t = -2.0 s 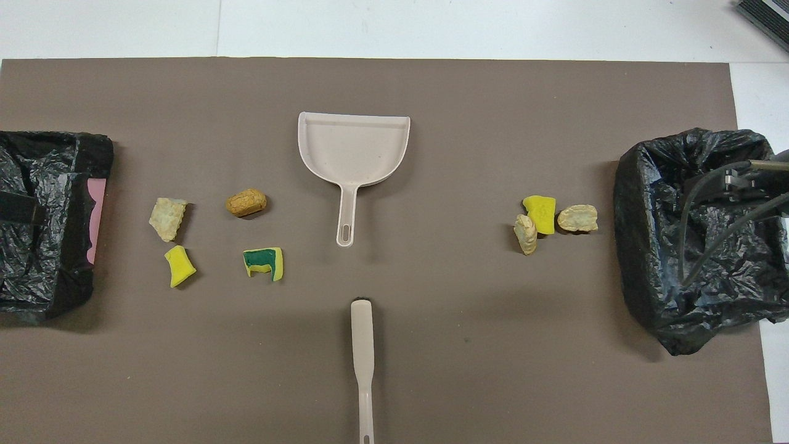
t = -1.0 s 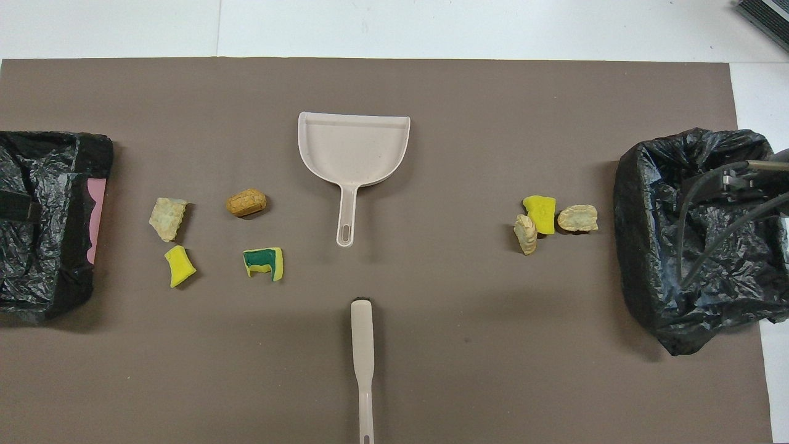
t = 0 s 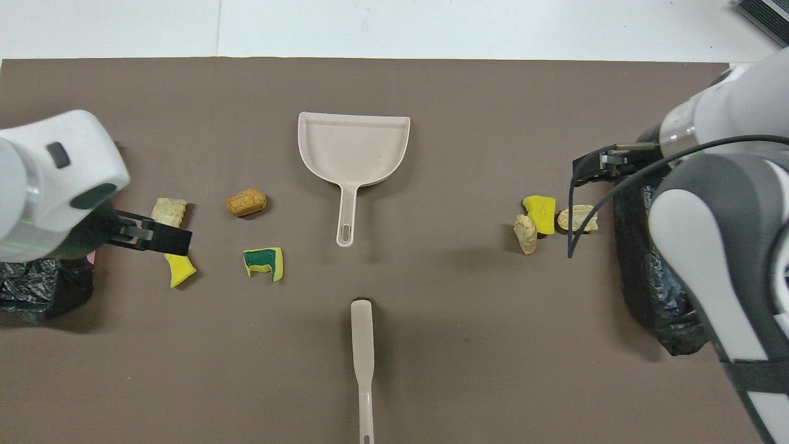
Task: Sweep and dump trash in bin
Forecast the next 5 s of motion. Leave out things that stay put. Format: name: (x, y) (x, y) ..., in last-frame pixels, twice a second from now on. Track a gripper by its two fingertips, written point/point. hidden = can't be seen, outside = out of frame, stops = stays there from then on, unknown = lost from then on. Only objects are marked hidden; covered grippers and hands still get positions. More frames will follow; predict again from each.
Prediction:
beige dustpan: (353, 166) (353, 166) (353, 166) (353, 167) (354, 167) (356, 168) (359, 168) (368, 163) (382, 159) (380, 172) (380, 203)
beige hand brush: (362, 371) (362, 371) (362, 371) (362, 371) (362, 371) (359, 370) (353, 368) (309, 343) (245, 312) (171, 272) (135, 261)
robot's left gripper: (181, 241)/(112, 226) (302, 311)/(241, 299) (351, 374)/(294, 366) (384, 415)/(332, 407) (389, 417)/(344, 412) (376, 419)/(350, 417) (366, 419)/(352, 419) (315, 384)/(300, 384) (226, 342)/(210, 343) (152, 296)/(137, 299) (147, 303)/(132, 307)
robot's right gripper: (631, 181)/(576, 180) (528, 176)/(478, 178) (417, 182)/(368, 178) (372, 196)/(326, 194) (367, 210)/(339, 209) (364, 208)/(349, 208) (366, 210)/(349, 209) (370, 210)/(355, 209) (418, 184)/(403, 189) (441, 205)/(432, 217) (437, 205)/(438, 220)

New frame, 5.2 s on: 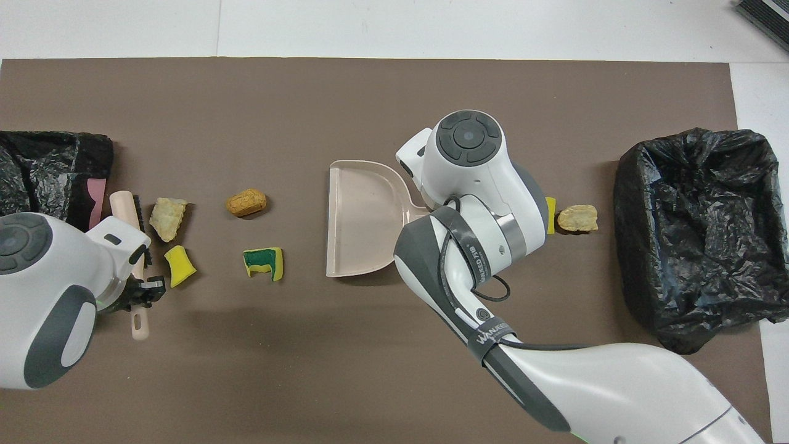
beige dustpan: (380, 220) (371, 238) (368, 233) (365, 231) (363, 229) (366, 229) (366, 233) (366, 234) (368, 234) (370, 232) (378, 225)
beige hand brush: (131, 264) (161, 266) (241, 268) (288, 267) (318, 264) (260, 274) (214, 313) (230, 320) (268, 305) (298, 296) (313, 301)
pale bread chunk: (168, 218) (182, 215) (256, 213) (306, 205) (344, 197) (339, 200) (339, 204) (339, 206) (341, 205) (344, 203) (353, 198)
brown nugget: (247, 202) (247, 202) (285, 201) (330, 223) (374, 249) (376, 248) (376, 252) (376, 253) (378, 253) (379, 254) (385, 250)
small yellow sponge piece: (180, 265) (182, 264) (248, 284) hidden hidden (253, 282) (253, 282) (259, 279) (288, 264) (317, 252) (332, 248)
green and yellow sponge piece: (263, 263) (263, 263) (288, 261) (320, 258) (350, 255) (348, 257) (348, 261) (349, 261) (351, 261) (355, 261) (363, 251)
robot's left gripper: (153, 307)/(139, 311) (197, 299)/(183, 301) (260, 307)/(248, 307) (310, 310)/(298, 308) (311, 307)/(298, 305) (237, 329)/(223, 331) (229, 351)/(215, 356) (268, 349)/(255, 355) (304, 329)/(292, 334) (339, 329)/(326, 332) (337, 341)/(323, 345)
robot's right gripper: (439, 201)/(442, 216) (426, 208)/(430, 223) (422, 215)/(422, 231) (420, 216)/(420, 231) (419, 213)/(420, 228) (421, 217)/(421, 233) (421, 219)/(422, 235) (422, 219)/(422, 235) (425, 221)/(425, 237) (431, 228)/(430, 243) (439, 224)/(437, 239)

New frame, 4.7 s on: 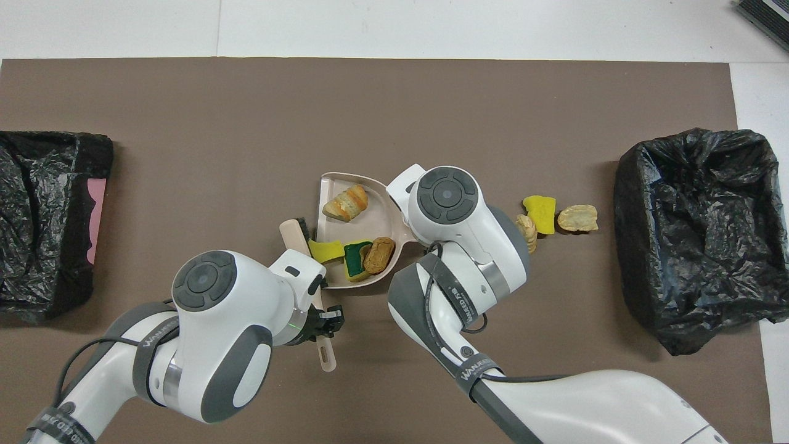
beige dustpan: (371, 231) (382, 222) (386, 216) (420, 188) (528, 162) (568, 156) (684, 191) (772, 218) (781, 235) (783, 238) (759, 229)
beige hand brush: (308, 295) (315, 306) (314, 311) (330, 349) (354, 384) (361, 393) (356, 394) stops
pale bread chunk: (345, 202) (357, 195) (364, 188) (398, 159) (498, 134) (537, 127) (657, 161) (747, 187) (731, 204) (711, 199) (698, 195)
brown nugget: (380, 254) (388, 247) (393, 240) (426, 213) (533, 188) (573, 182) (695, 216) (787, 243) (758, 237) (733, 235) (716, 233)
small yellow sponge piece: (325, 250) (336, 247) (340, 243) (373, 218) (482, 200) (524, 196) (648, 231) (742, 259) (709, 271) (711, 274) (714, 276)
green and yellow sponge piece: (357, 260) (366, 246) (371, 239) (404, 212) (509, 188) (549, 182) (672, 215) (764, 242) (729, 249) (731, 258) (735, 264)
robot's left gripper: (345, 325)/(332, 329) (330, 348)/(316, 352) (332, 359)/(318, 362) (359, 415)/(345, 418) (368, 440)/(354, 442) outside outside (362, 442)/outside (374, 379)/(324, 381) (305, 291)/(250, 287) (198, 235)/(132, 225)
robot's right gripper: (431, 229)/(430, 243) (446, 220)/(444, 235) (454, 214)/(451, 229) (509, 177)/(507, 193) (602, 156)/(601, 172) (724, 159)/(724, 176) outside outside outside outside outside

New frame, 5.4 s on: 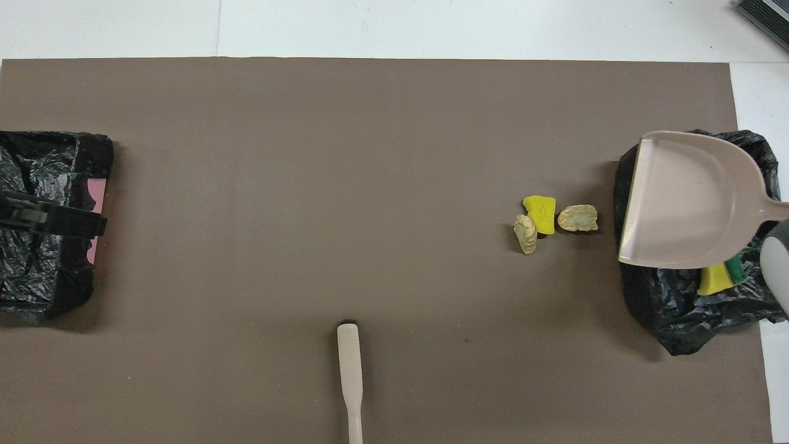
beige dustpan: (705, 202) (596, 178) (496, 173) (413, 186) (379, 197) stops
beige hand brush: (351, 395) (351, 395) (351, 395) (351, 395) (351, 395) (351, 395) (351, 395) hidden (354, 395) (360, 392) (369, 376)
robot's left gripper: (93, 224)/(19, 211) (52, 199)/outside (46, 199)/outside (30, 199)/outside (36, 202)/outside (49, 191)/outside (180, 160)/(116, 146) (293, 173)/(238, 164) (366, 207)/(319, 200) (378, 237)/(333, 230) (376, 248)/(339, 242)
robot's right gripper: outside (650, 214)/(638, 227) (527, 231)/(511, 236) (422, 238)/(406, 238) (378, 243)/(353, 241) (390, 271)/(343, 270) (373, 341)/(325, 346) (379, 410)/(336, 417) (379, 435)/(350, 437) (368, 433)/(354, 433) (395, 393)/(382, 391)

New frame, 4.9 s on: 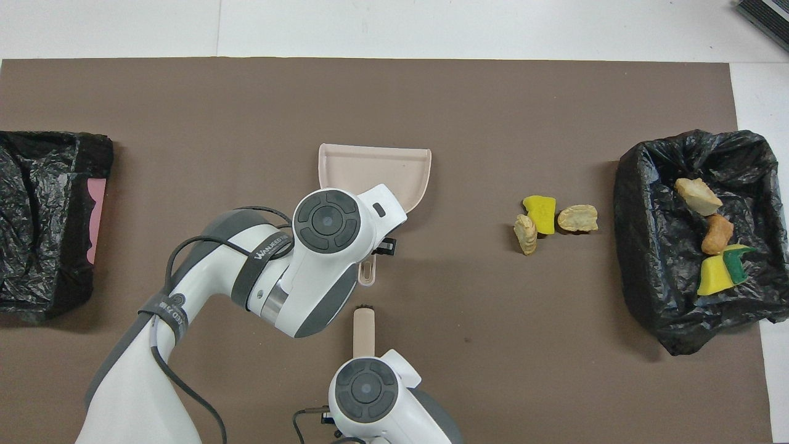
beige dustpan: (374, 200) (374, 200) (378, 195) (369, 189) (365, 205) (364, 223) (364, 235) (365, 247) (361, 246) (356, 242) (350, 238)
beige hand brush: (364, 381) (396, 353) hidden hidden (615, 253) hidden hidden (468, 272) (434, 271) (454, 250) (467, 244)
yellow sponge piece: (540, 213) (540, 213) (540, 213) (540, 213) (534, 215) (501, 220) (464, 214) (429, 209) (411, 207) (403, 201) (392, 197)
crusty bread piece: (525, 234) (525, 234) hidden (525, 234) (519, 236) (488, 247) (465, 255) (441, 264) (407, 271) (392, 270) (387, 265)
pale oval bread piece: (577, 218) (577, 218) (577, 218) hidden (570, 220) (530, 228) (487, 231) (440, 236) (387, 240) (372, 232) (365, 227)
robot's left gripper: (376, 247)/(339, 241) (379, 252)/(343, 246) (372, 249)/(357, 246) (343, 246)/(329, 239) (309, 244)/(300, 231) (299, 248)/(296, 232) (300, 265)/(298, 249) (298, 269)/(295, 253) (296, 270)/(293, 255) (287, 265)/(283, 250) (284, 263)/(280, 248)
robot's right gripper: (386, 400)/(373, 399) (442, 353)/(428, 350) (519, 290)/(505, 289) (615, 258)/(600, 260) (625, 276)/(610, 278) (567, 285)/(554, 287) (501, 300)/(488, 299) (434, 316)/(421, 316) (412, 312)/(399, 312) (476, 278)/(462, 280) (451, 280)/(439, 284)

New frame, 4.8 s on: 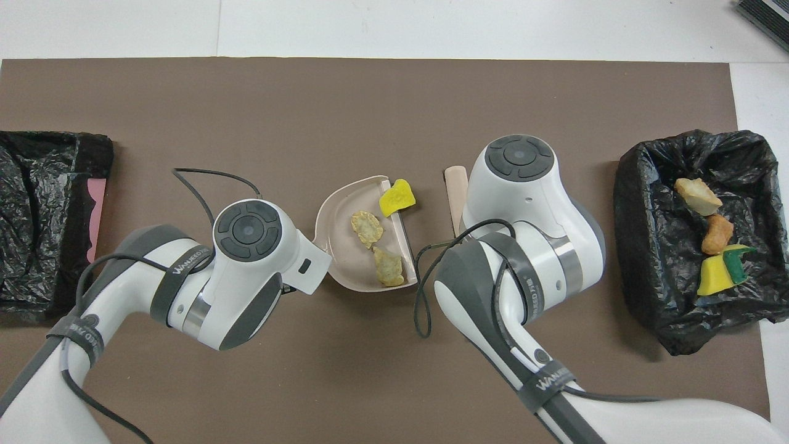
beige dustpan: (351, 238) (349, 237) (348, 235) (331, 216) (279, 188) (149, 181) (61, 179) hidden hidden hidden hidden
beige hand brush: (467, 244) hidden (411, 259) (439, 260) hidden hidden (356, 364) hidden (356, 370) stops
yellow sponge piece: (397, 197) (380, 199) (352, 210) (332, 192) (284, 161) (155, 153) (65, 153) hidden hidden hidden hidden
crusty bread piece: (388, 266) (385, 263) (376, 261) (361, 245) (311, 221) (181, 220) (97, 220) hidden hidden (8, 259) (11, 260)
pale oval bread piece: (366, 228) (361, 227) (340, 238) (322, 220) (271, 191) (139, 185) (50, 187) hidden hidden hidden hidden
robot's left gripper: (283, 263)/(280, 248) (284, 263)/(280, 248) (282, 262)/(278, 247) (257, 237)/(252, 221) (156, 212)/(152, 194) (20, 209)/(15, 189) outside outside outside outside outside
robot's right gripper: (469, 272)/(457, 275) (421, 300)/(410, 306) (438, 287)/(427, 292) (450, 302)/(437, 306) (411, 354)/(397, 356) (375, 393)/(361, 394) (367, 406)/(353, 407) (385, 384)/(336, 386) (445, 309)/(391, 310) (553, 229)/(497, 239) (663, 185)/(602, 193)

